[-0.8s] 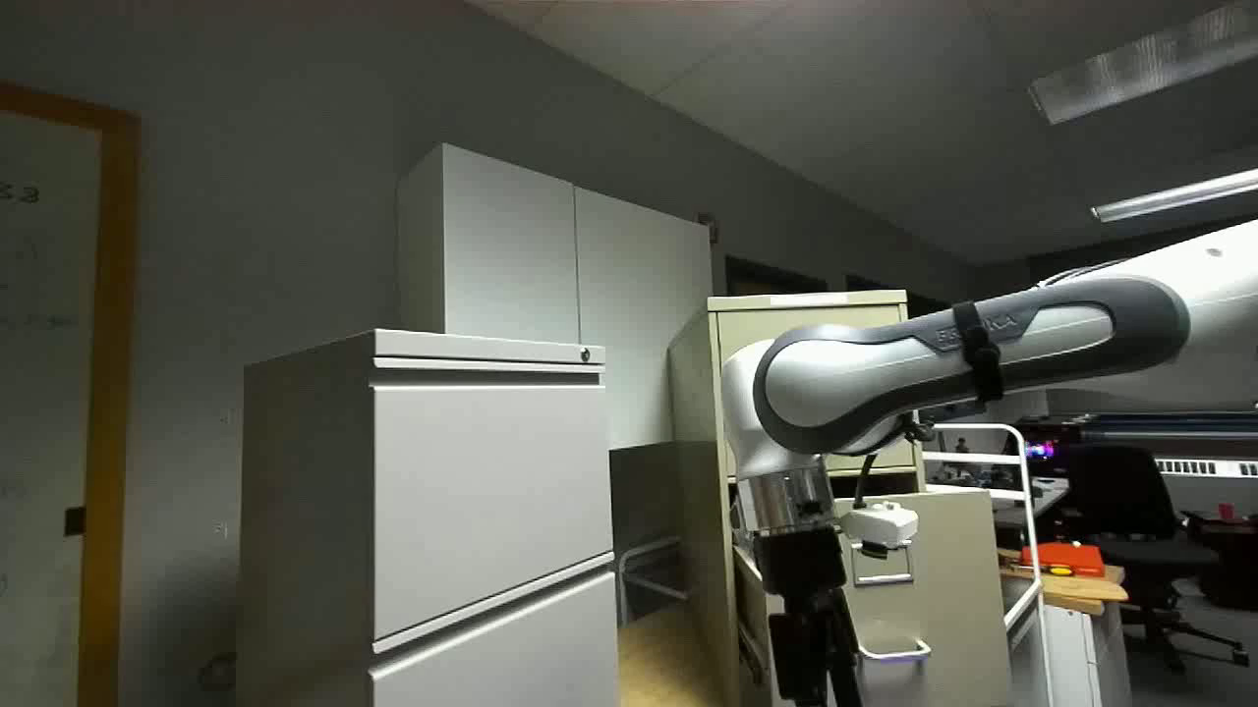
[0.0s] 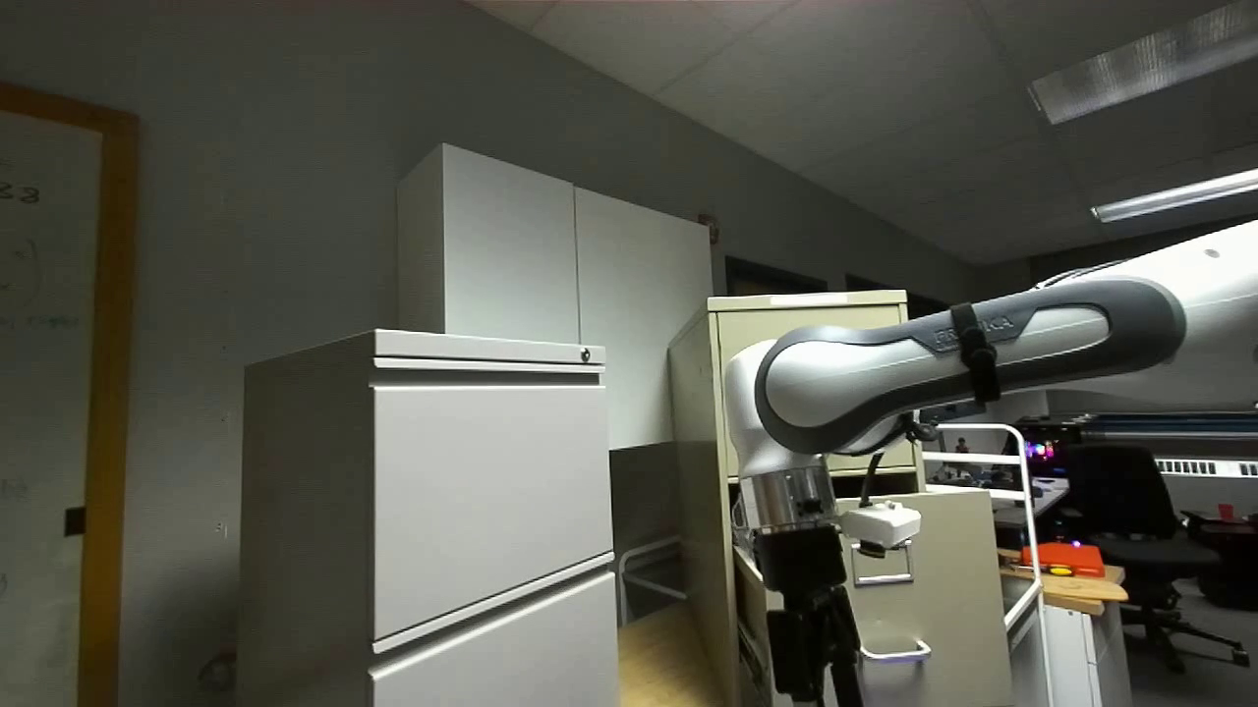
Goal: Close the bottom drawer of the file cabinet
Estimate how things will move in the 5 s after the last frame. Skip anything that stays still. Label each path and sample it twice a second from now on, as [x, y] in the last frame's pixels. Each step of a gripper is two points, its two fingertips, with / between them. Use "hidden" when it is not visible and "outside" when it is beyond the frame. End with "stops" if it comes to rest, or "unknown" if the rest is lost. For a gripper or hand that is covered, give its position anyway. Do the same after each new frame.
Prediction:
beige file cabinet drawer: [873, 607] [873, 607] [873, 607] [873, 607] [873, 607] [870, 605] [858, 593] [846, 582] [839, 575] stops
gripper: outside [836, 690]/[798, 703] [835, 691]/[829, 691] [838, 664]/[838, 663] [816, 612]/[815, 612] [810, 601]/[809, 600] [800, 590]/[800, 590] [798, 556]/[798, 556] [794, 545]/[794, 545] stops

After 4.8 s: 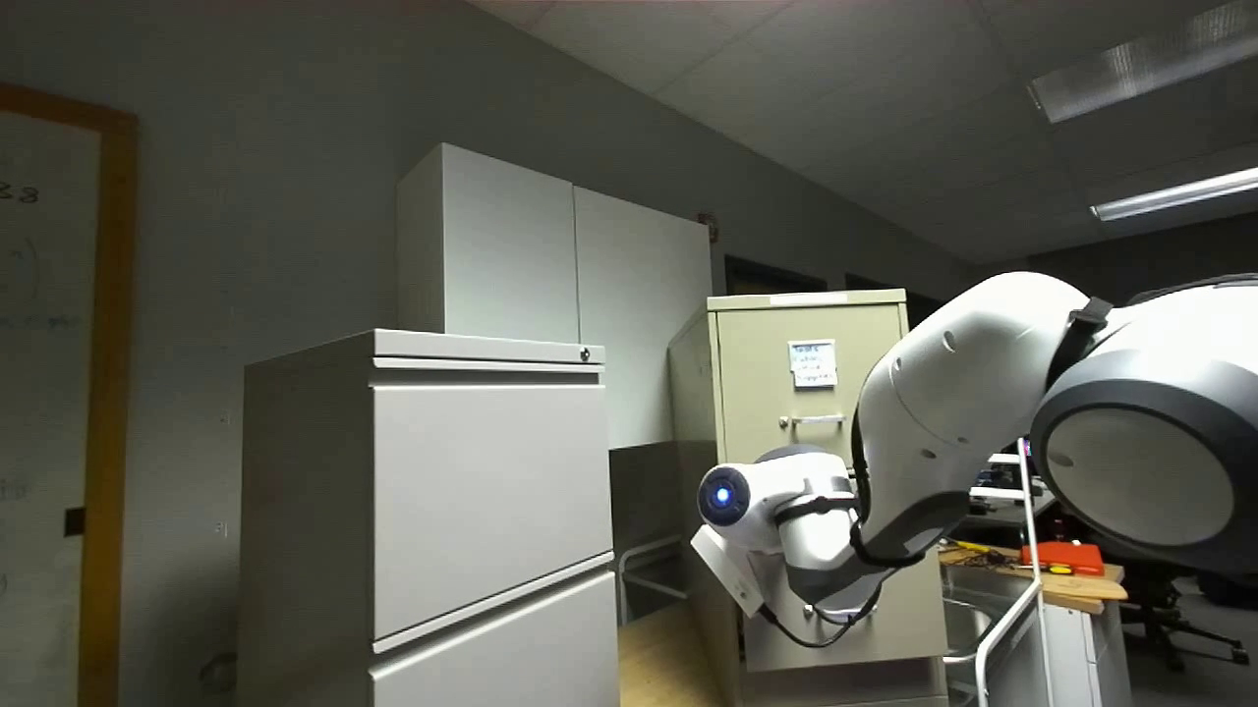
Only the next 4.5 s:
gripper: [793, 543]/[793, 543] [791, 541]/[790, 541] [785, 552]/[784, 552] [784, 555]/[783, 554] [774, 564]/[773, 564] [766, 578]/[765, 578] [796, 602]/[796, 602] [825, 564]/[824, 563] [776, 519]/[775, 519] [758, 507]/[757, 506]

